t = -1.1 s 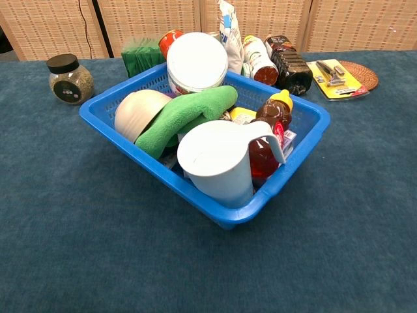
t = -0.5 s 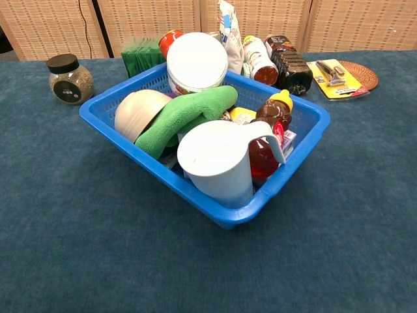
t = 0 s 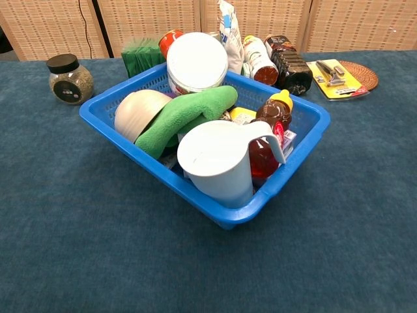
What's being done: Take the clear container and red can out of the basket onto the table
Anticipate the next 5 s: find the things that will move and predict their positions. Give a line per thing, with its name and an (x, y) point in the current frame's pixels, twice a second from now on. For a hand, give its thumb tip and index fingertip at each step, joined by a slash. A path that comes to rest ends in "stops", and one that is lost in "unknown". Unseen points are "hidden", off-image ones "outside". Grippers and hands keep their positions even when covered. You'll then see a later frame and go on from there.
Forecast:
clear plastic container of binder clips: (197, 67) (197, 67) (197, 67) (197, 67) (200, 65) (190, 48) (141, 16) (42, 52) (57, 106) (68, 111) (70, 112)
five-fingered robot hand: outside (92, 84)/(105, 4) (169, 84)/(225, 15) (177, 93)/(229, 31) (188, 90)/(230, 28) (180, 70)/(212, 26) (127, 27)/(158, 3) (31, 71)/(53, 19) (48, 121)/(68, 76) (67, 90)/(79, 34) (100, 51)/(107, 5)

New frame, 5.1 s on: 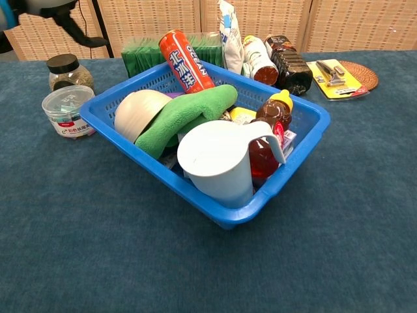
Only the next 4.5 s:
red soda can: (188, 67) (188, 67) (188, 67) (189, 70) (188, 45) (97, 20) (33, 84) (41, 140) (63, 155) (72, 155)
five-fingered robot hand: (108, 42)/(114, 0) (153, 58)/(195, 14) (160, 68)/(207, 26) (164, 69)/(191, 48) (165, 46)/(190, 20) (78, 27)/(98, 0) (16, 95)/(38, 63) (21, 146)/(47, 119) outside outside

